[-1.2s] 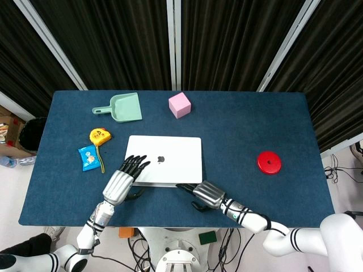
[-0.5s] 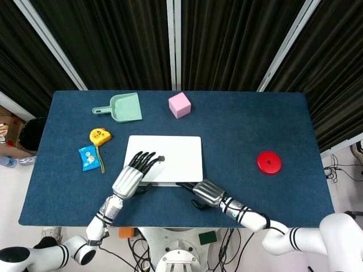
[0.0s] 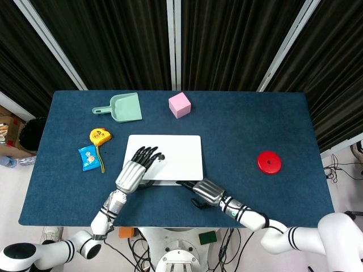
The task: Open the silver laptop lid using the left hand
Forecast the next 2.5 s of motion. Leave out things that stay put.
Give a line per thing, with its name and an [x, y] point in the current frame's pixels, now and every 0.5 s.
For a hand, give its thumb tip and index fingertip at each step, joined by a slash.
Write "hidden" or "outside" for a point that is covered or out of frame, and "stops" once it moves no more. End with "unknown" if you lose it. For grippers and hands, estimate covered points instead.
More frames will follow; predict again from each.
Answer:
silver laptop: [163, 160] [164, 159] [164, 158] [165, 151] [165, 141] [165, 139]
left robot hand: [154, 181]/[162, 153] [157, 168]/[163, 136] [158, 147]/[164, 114] [157, 124]/[162, 95] [152, 106]/[154, 78] [148, 102]/[148, 73]
right robot hand: [191, 199]/[176, 182] [191, 198]/[176, 181] [191, 197]/[176, 179] [191, 195]/[177, 177] [191, 194]/[177, 176] [194, 193]/[179, 175]

